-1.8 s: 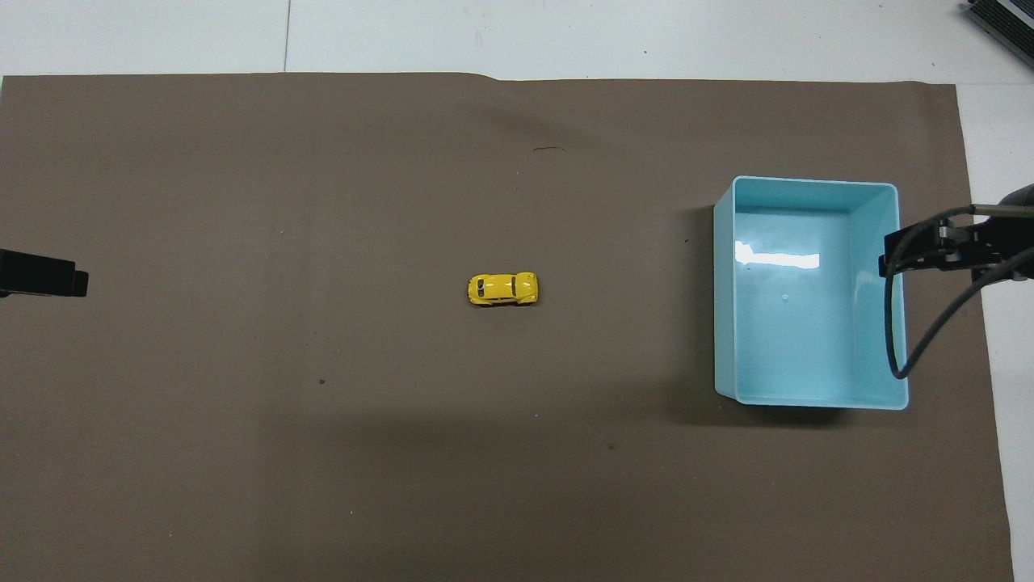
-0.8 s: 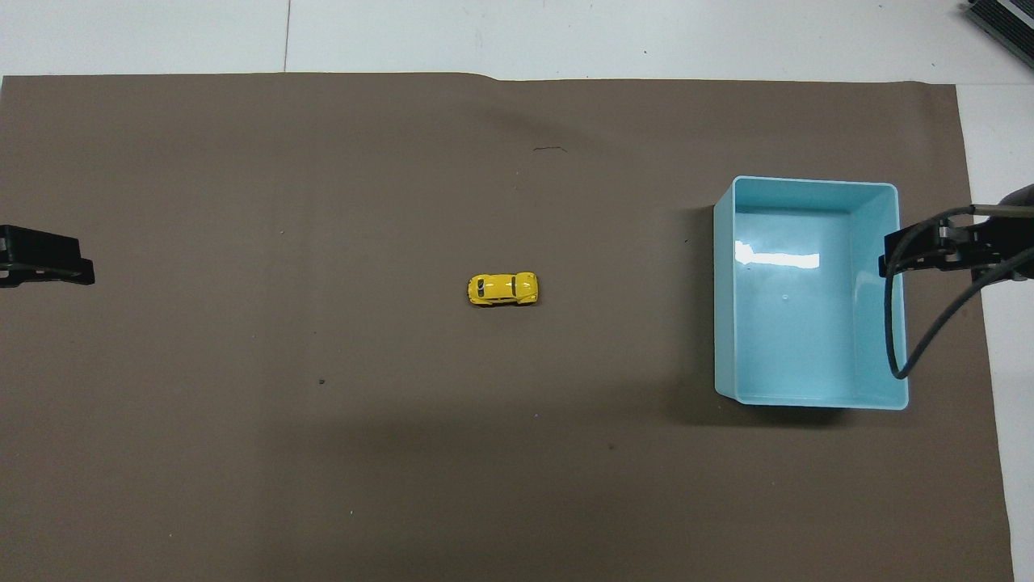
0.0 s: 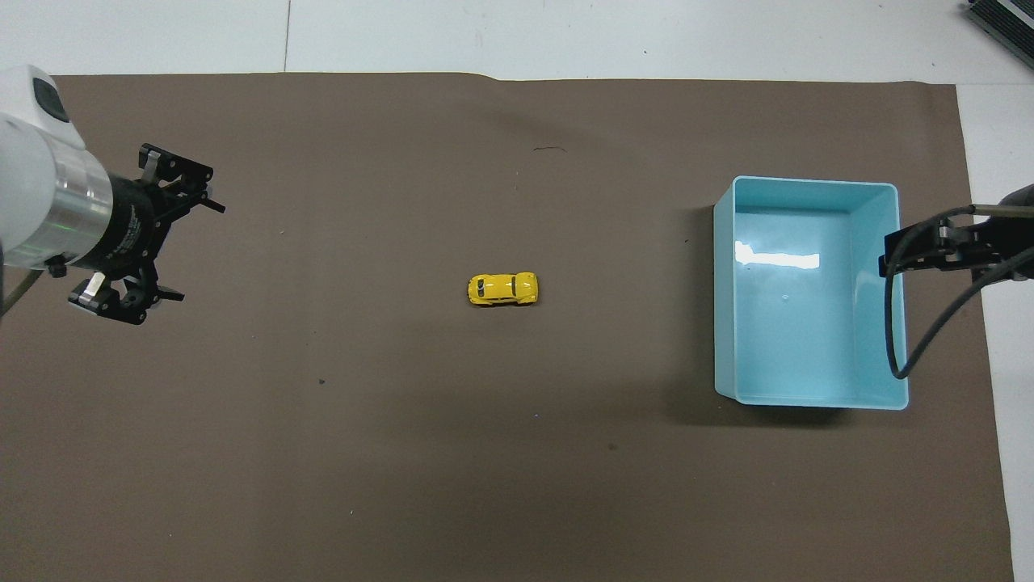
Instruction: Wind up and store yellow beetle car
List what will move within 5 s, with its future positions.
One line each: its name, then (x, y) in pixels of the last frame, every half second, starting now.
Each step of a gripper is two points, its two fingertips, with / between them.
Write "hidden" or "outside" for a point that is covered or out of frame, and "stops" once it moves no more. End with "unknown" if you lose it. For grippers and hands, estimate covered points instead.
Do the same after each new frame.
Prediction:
robot's left gripper: (209, 208)/(170, 289) (239, 183)/(224, 265) (298, 174)/(293, 249) (345, 178)/(348, 246) (366, 178)/(374, 243) (365, 183)/(382, 244) (420, 194)/(439, 253) (490, 238)/(503, 295) (494, 263)/(507, 317) (498, 274)/(505, 304) (492, 279)/(495, 303)

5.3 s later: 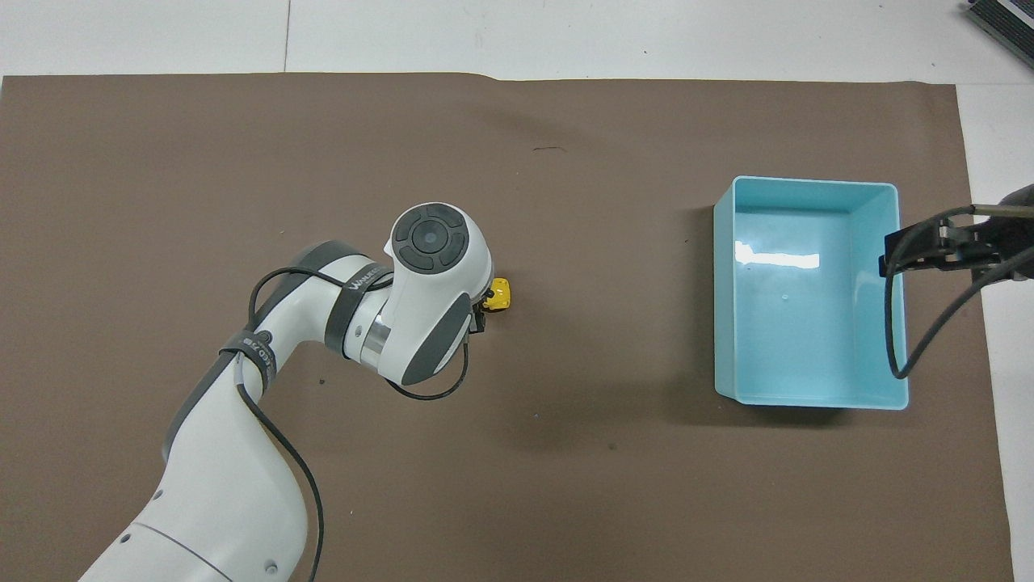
yellow beetle toy car: (475, 293) (435, 292) (417, 292) (456, 290) (584, 277) (673, 269) stops
robot's left gripper: (468, 279)/(472, 303) (423, 277)/(428, 301) (410, 276)/(415, 300) (379, 237)/(392, 295) (368, 218)/(374, 282) (333, 195)/(310, 263) (283, 208)/(222, 252) (210, 229)/(135, 252) (129, 257)/(46, 264) (50, 262)/outside (64, 287)/outside

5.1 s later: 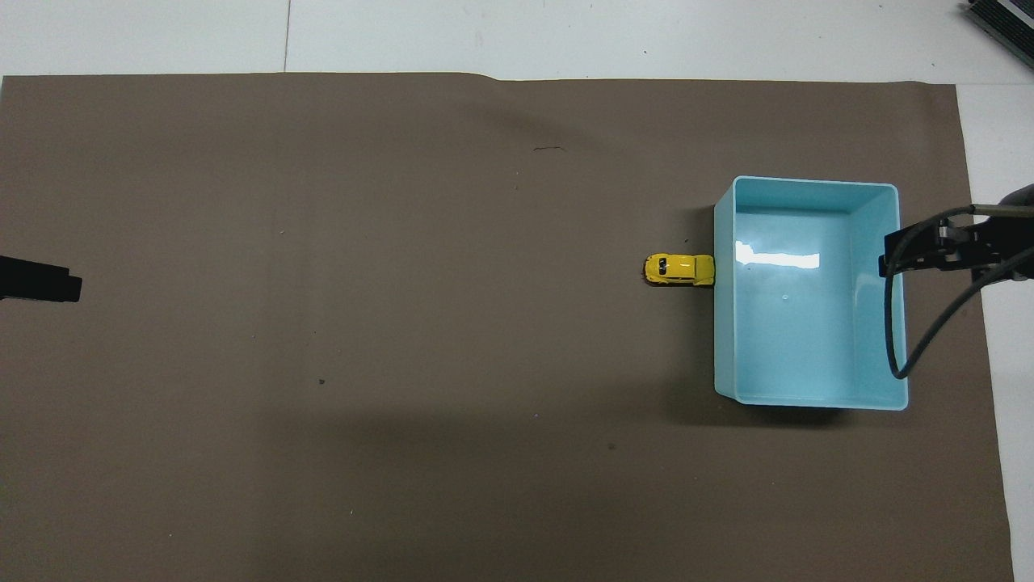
robot's right gripper: (976, 275)/(887, 267) (979, 275)/(891, 266) (997, 279)/(908, 263) (981, 292)/(897, 256) (936, 300)/(867, 244) (887, 301)/(837, 232) (844, 299)/(808, 228) (807, 303)/(782, 234) (772, 298)/(753, 231) (748, 295)/(734, 231) (728, 294)/(717, 233)

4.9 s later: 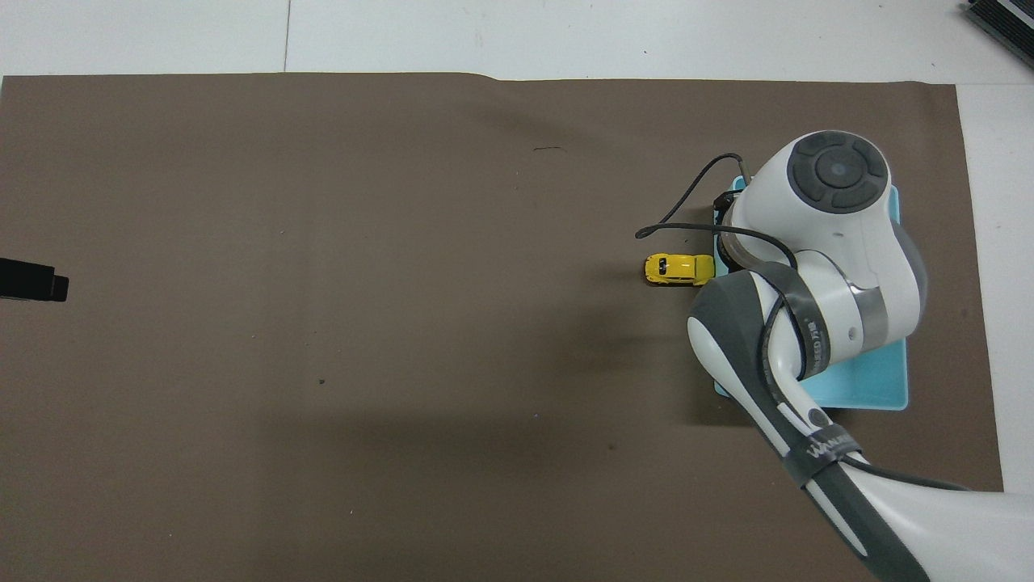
yellow beetle toy car: (680, 270) (680, 270) (680, 270) (680, 271) (677, 274) (667, 268) (679, 256) (717, 251) (766, 250) (822, 249) (876, 252)
robot's right gripper: (733, 295)/(721, 233) (695, 294)/(690, 235) (683, 299)/(674, 245) (683, 302)/(674, 250) (681, 284)/(676, 258) (665, 278)/(659, 250) (680, 266)/(672, 236) (729, 263)/(712, 234) (769, 260)/(745, 236) (832, 256)/(802, 238) (890, 255)/(857, 243)

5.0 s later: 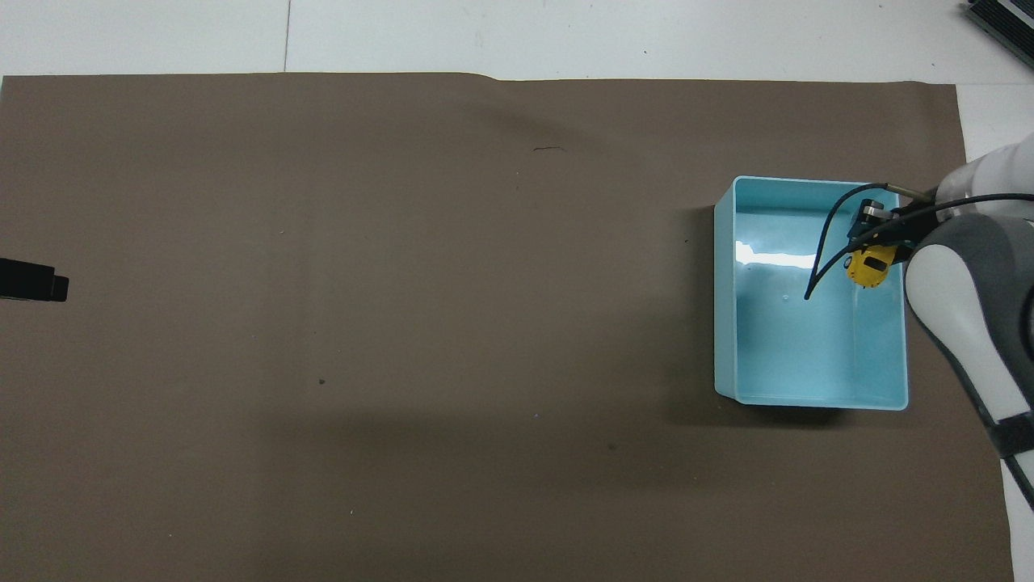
yellow beetle toy car: (876, 252) (899, 262) (867, 263) (836, 266) (812, 282) (802, 293) (792, 302) (784, 307) (777, 312) stops
robot's right gripper: (890, 255)/(857, 243) (911, 266)/(877, 260) (891, 269)/(858, 265) (850, 268)/(819, 266) (827, 283)/(797, 285) (818, 293)/(789, 295) (806, 303)/(778, 305) (799, 308)/(771, 310) (801, 306)/(758, 310) (827, 288)/(769, 295) (855, 272)/(793, 278)

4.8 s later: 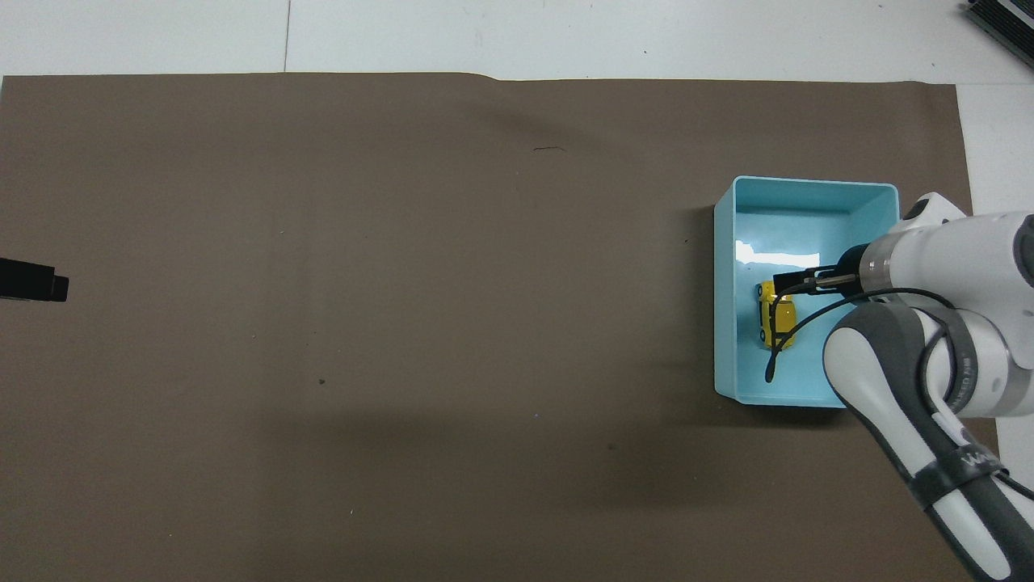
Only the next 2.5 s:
robot's right gripper: (841, 277)/(781, 283) (888, 267)/(821, 272) (951, 283)/(871, 280) (973, 292)/(886, 290) (986, 280)/(897, 278) (985, 278)/(897, 276)

